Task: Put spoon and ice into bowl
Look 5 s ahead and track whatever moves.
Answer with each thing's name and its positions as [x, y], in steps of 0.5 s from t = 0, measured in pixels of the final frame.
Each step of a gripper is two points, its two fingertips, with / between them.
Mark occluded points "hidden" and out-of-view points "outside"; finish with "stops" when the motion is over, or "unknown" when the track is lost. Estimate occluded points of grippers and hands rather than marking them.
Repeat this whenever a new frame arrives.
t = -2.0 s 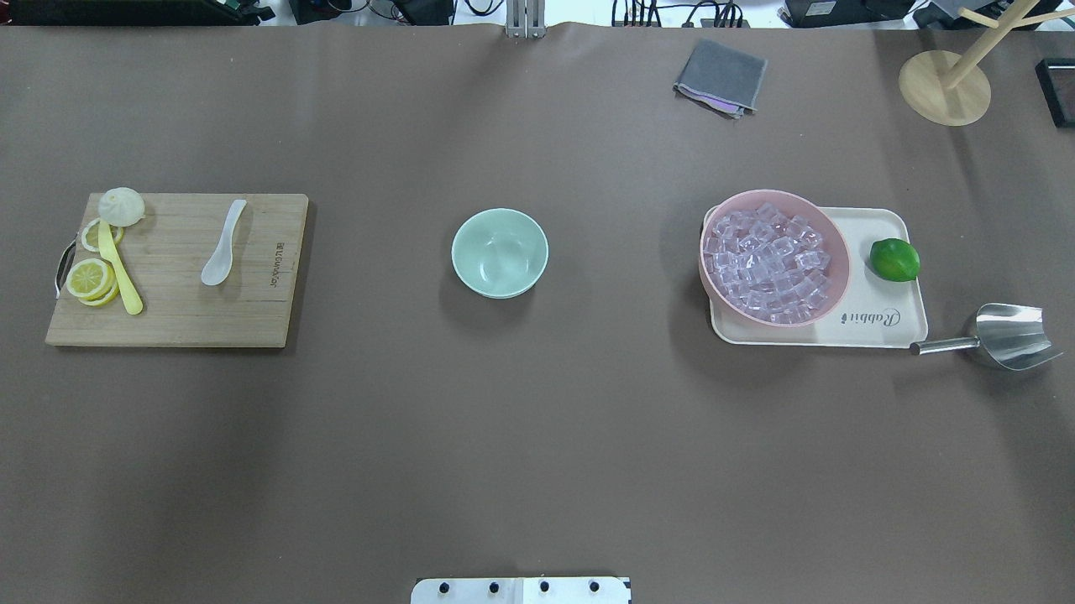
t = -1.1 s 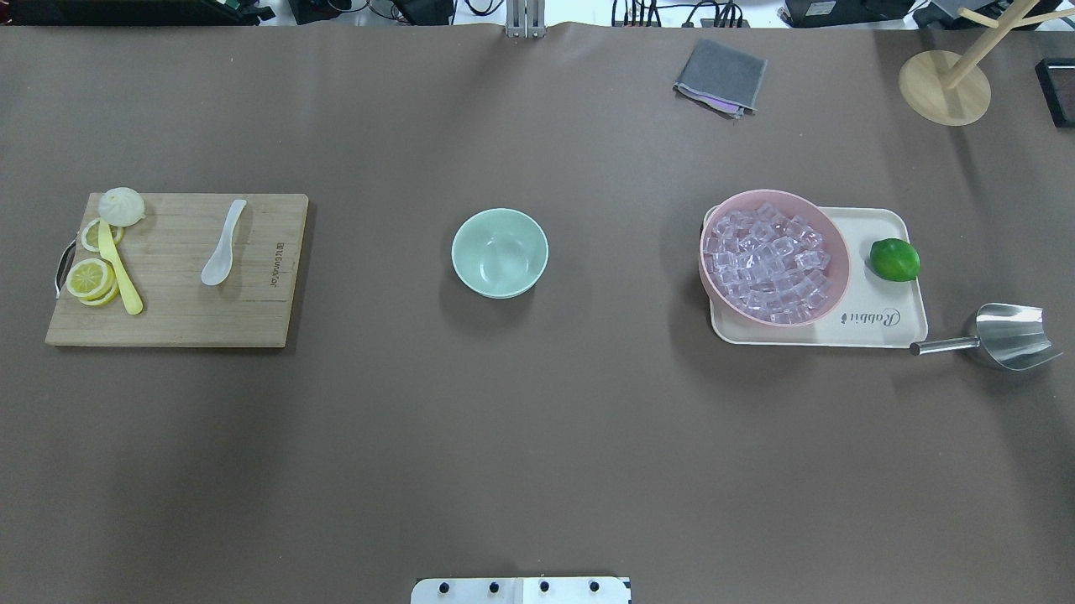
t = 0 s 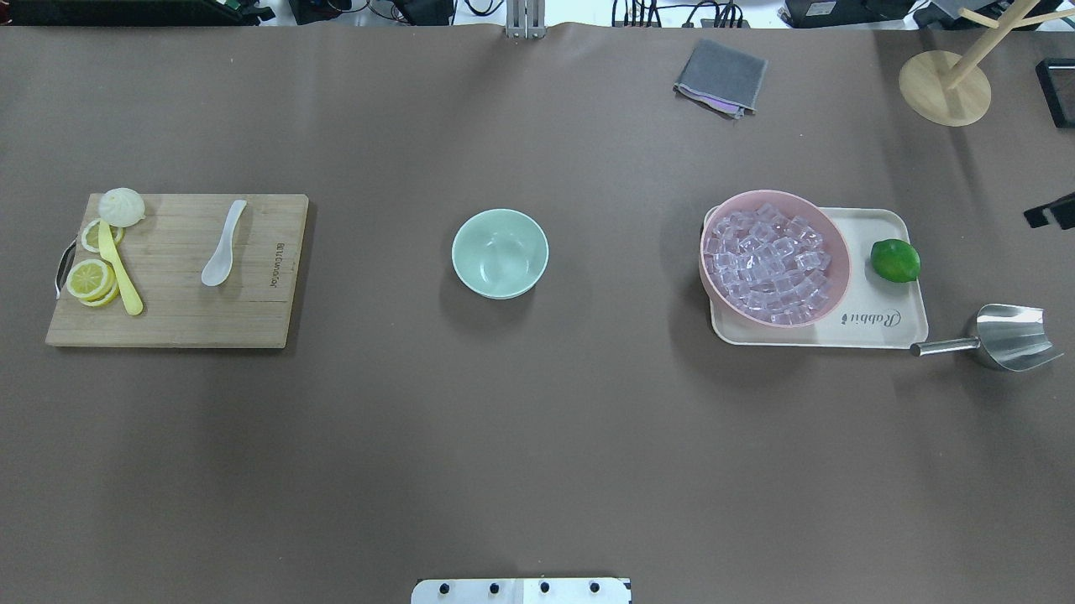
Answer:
white ceramic spoon: [222, 245] [222, 245] [222, 245] [222, 245] [222, 245] [222, 245] [247, 243] [324, 236] [400, 229] [470, 246] [482, 250]
robot's left gripper: outside [34, 153]/[91, 167] [139, 177]/[200, 183] [189, 196]/[243, 200] [212, 213]/[247, 217] [222, 223]/[246, 226] [229, 227]/[244, 229] [266, 206]/[277, 205] [377, 187]/[387, 183] [452, 215]/[462, 210] [468, 229]/[485, 220]
robot's right gripper: [1044, 212]/outside [898, 210]/[957, 193] [806, 204]/[872, 200] [770, 205]/[839, 205] [767, 208]/[837, 208] [765, 210]/[834, 209] [763, 213]/[833, 212] [759, 217]/[828, 216] [742, 218]/[811, 222] [733, 218]/[800, 222] [723, 217]/[787, 222]

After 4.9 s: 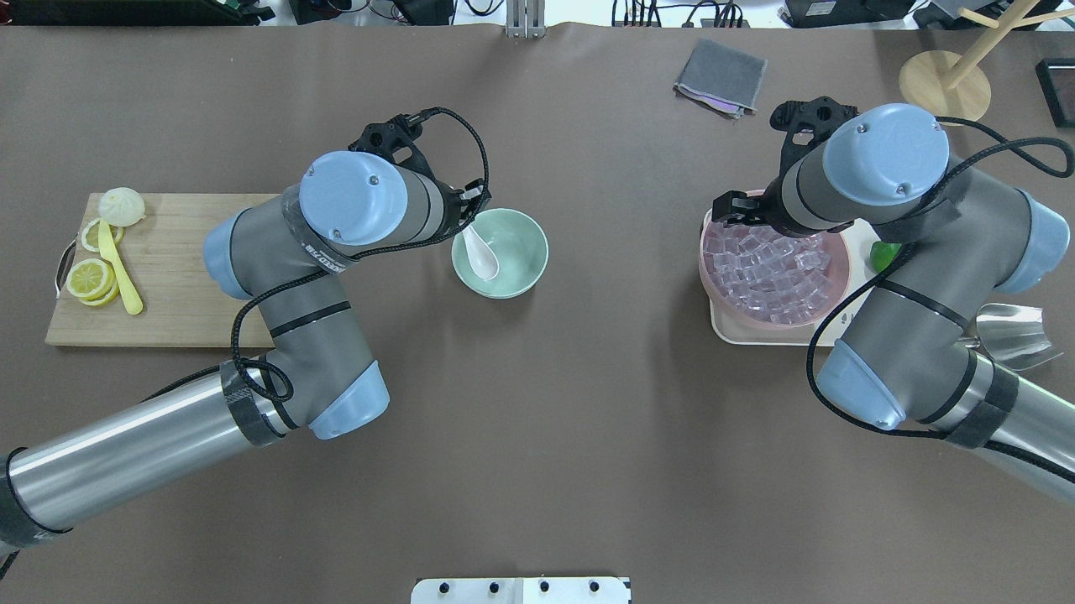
robot's left gripper: [467, 227]/[477, 221] [437, 238]/[493, 217] [377, 234]/[440, 220] [373, 235]/[437, 222] [373, 235]/[436, 222] [373, 236]/[437, 223] [326, 202]/[392, 199] [142, 130]/[205, 151] outside outside outside
robot's right gripper: [724, 217]/[789, 222] [729, 217]/[794, 222] [743, 230]/[806, 233] [742, 241]/[804, 243] [748, 243]/[790, 244] [749, 239]/[778, 240] [723, 218]/[752, 219] [658, 214]/[687, 214] [573, 222]/[603, 224] [506, 243]/[535, 245] [485, 275]/[513, 276]

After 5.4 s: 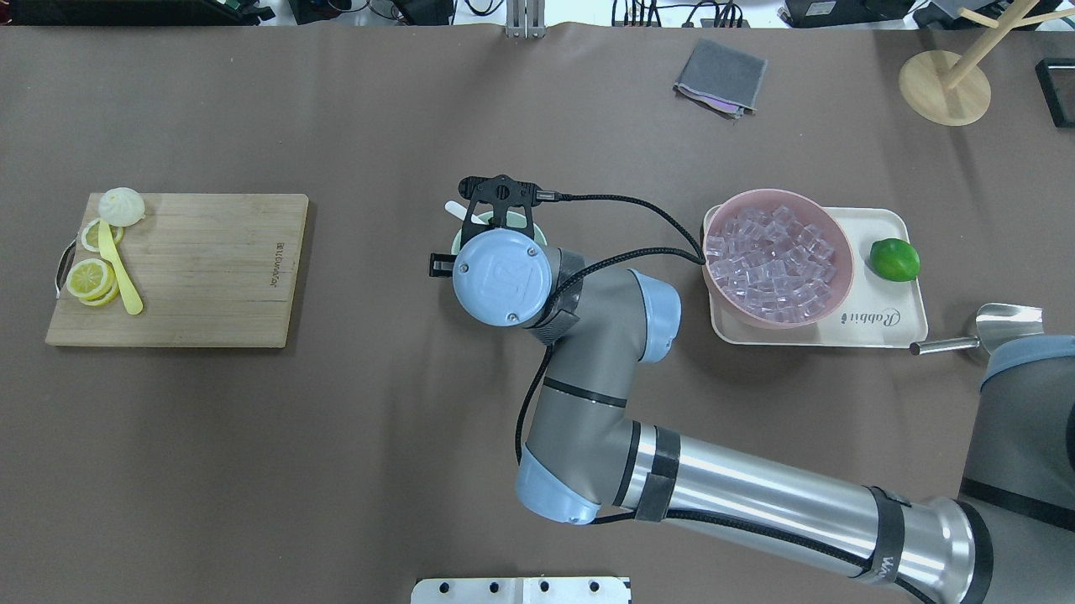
robot's right gripper: [463, 265]/[520, 269] [511, 206]/[575, 212] [715, 166]/[781, 160] [961, 187]/[1028, 169] outside outside outside outside outside outside outside

